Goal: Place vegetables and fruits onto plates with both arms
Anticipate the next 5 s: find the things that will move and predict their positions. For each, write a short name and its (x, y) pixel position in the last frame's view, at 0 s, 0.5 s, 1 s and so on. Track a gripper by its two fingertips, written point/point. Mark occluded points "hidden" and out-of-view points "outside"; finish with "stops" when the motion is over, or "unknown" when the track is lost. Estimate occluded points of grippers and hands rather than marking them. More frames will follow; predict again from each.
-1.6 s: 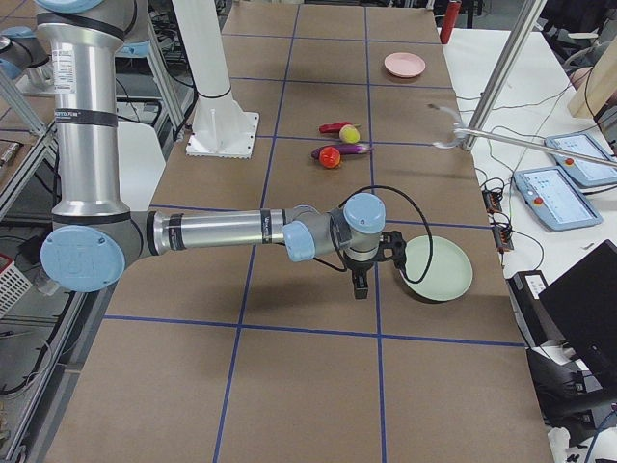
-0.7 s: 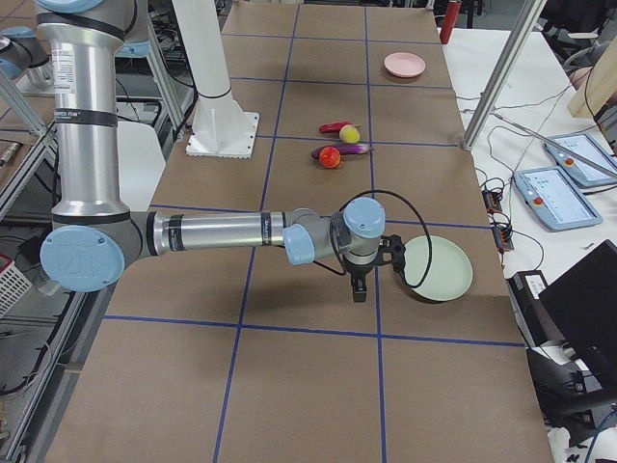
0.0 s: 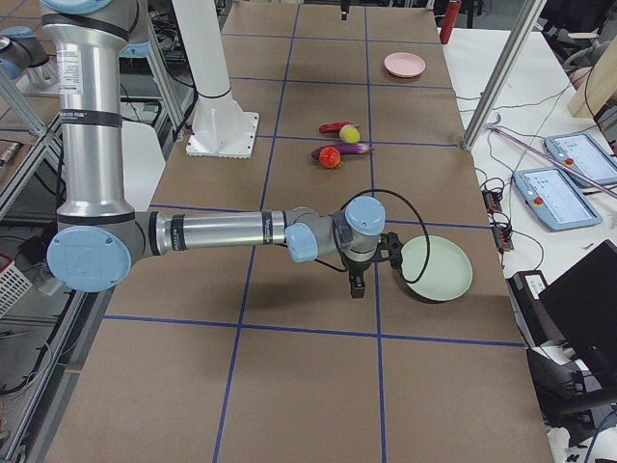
red chili pepper: (336, 127) (336, 127) (336, 127) (336, 127) (336, 127) (336, 127) (336, 127) (339, 125) (352, 106) (368, 80) (369, 77)
robot's left gripper: (343, 18)/(341, 24) (336, 63)/(332, 71) (336, 97)/(332, 107) (339, 112)/(334, 123) (338, 118)/(332, 130) (336, 121)/(330, 134) (335, 125)/(330, 134) (336, 126)/(334, 130) (353, 109)/(352, 113) (363, 83)/(362, 86) (364, 79)/(363, 82)
robot's right gripper: (351, 263)/(355, 292) (350, 257)/(354, 286) (350, 251)/(354, 280) (352, 233)/(355, 261) (355, 201)/(355, 226) (352, 197)/(351, 221) (350, 197)/(349, 222) (353, 189)/(352, 213) (356, 161)/(351, 182) (343, 146)/(336, 165) (333, 142)/(325, 159)

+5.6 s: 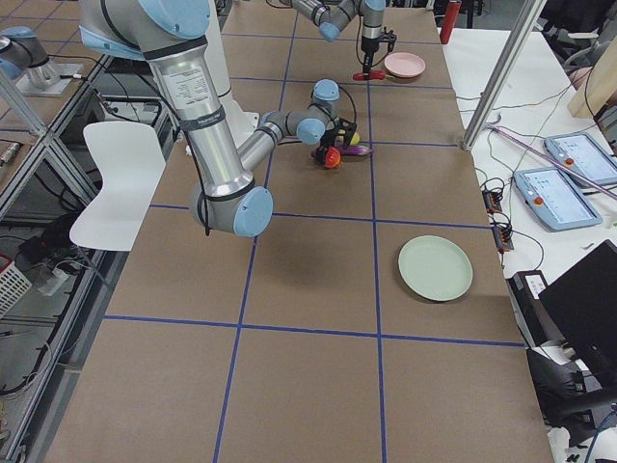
red chili pepper: (369, 75) (380, 63) (389, 55) (397, 60) (405, 64) stops
red pomegranate: (330, 157) (334, 155) (345, 159) (376, 179) (406, 199) (428, 230) (436, 248) (439, 261) (441, 270) stops
robot's left gripper: (365, 79)/(363, 82) (370, 72)/(369, 75) (386, 53)/(385, 57) (398, 55)/(399, 59) (402, 59)/(403, 67) (409, 55)/(412, 68) (395, 80)/(399, 92) (375, 99)/(382, 109) (345, 115)/(350, 127) (322, 133)/(324, 148) (323, 142)/(326, 157)
robot's right gripper: (331, 146)/(323, 163) (331, 149)/(324, 163) (343, 145)/(335, 160) (369, 151)/(362, 167) (405, 184)/(399, 200) (429, 221)/(425, 237) (438, 249)/(434, 266) (439, 255)/(434, 275) (439, 244)/(435, 266) (433, 228)/(429, 250) (427, 224)/(423, 247)

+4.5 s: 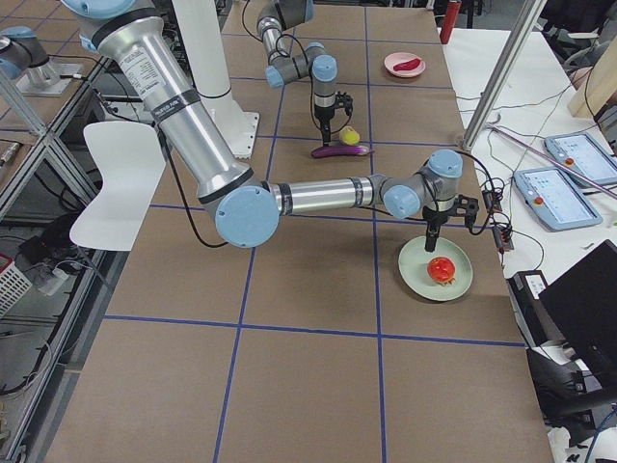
purple eggplant: (341, 150) (342, 147) (343, 144) (343, 140) (365, 117) (390, 91) (401, 74) (409, 58) (413, 49) (410, 52) (406, 56)
robot's left gripper: (322, 134)/(324, 148) (324, 142)/(326, 157) (323, 148)/(325, 159) (326, 146)/(327, 151) (349, 119)/(352, 123) (374, 92)/(377, 97) (393, 67)/(395, 72) (399, 53)/(402, 57) (396, 52)/(399, 57) stops
robot's right gripper: (433, 227)/(429, 250) (427, 224)/(423, 247) (424, 222)/(420, 245) (418, 187)/(413, 209) (390, 156)/(382, 176) (363, 134)/(354, 153) (351, 121)/(342, 139) (348, 122)/(340, 139) (347, 123)/(339, 140) (350, 124)/(342, 141) (351, 126)/(343, 143)

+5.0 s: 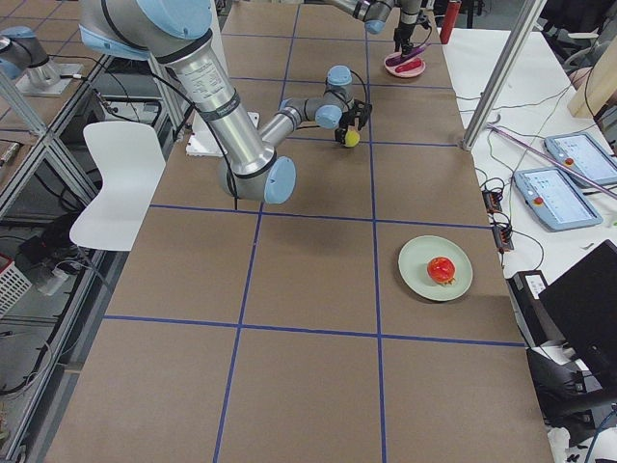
yellow peach: (350, 138) (350, 138) (357, 145) (384, 173) (411, 202) (415, 220) (414, 236) (414, 252) stops
robot's left gripper: (393, 55)/(398, 62) (394, 53)/(402, 63) (395, 54)/(403, 63) (395, 53)/(404, 62) (391, 52)/(400, 61) (390, 51)/(399, 60) (391, 51)/(399, 60) (377, 44)/(384, 52) (356, 31)/(358, 39) (344, 20)/(343, 27) (336, 5)/(333, 13)
robot's right gripper: (351, 126)/(343, 143) (352, 128)/(343, 144) (356, 131)/(348, 145) (384, 150)/(375, 166) (411, 192)/(406, 211) (423, 229)/(418, 248) (425, 230)/(420, 252) (424, 220)/(416, 244) (394, 224)/(387, 252) (354, 233)/(348, 263) (333, 253)/(330, 284)

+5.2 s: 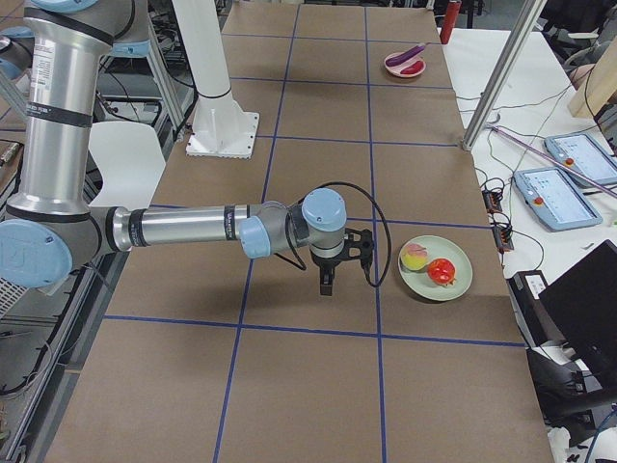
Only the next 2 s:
robot's right gripper: (330, 257)/(328, 289) (330, 257)/(330, 288) (340, 255)/(342, 286) stops

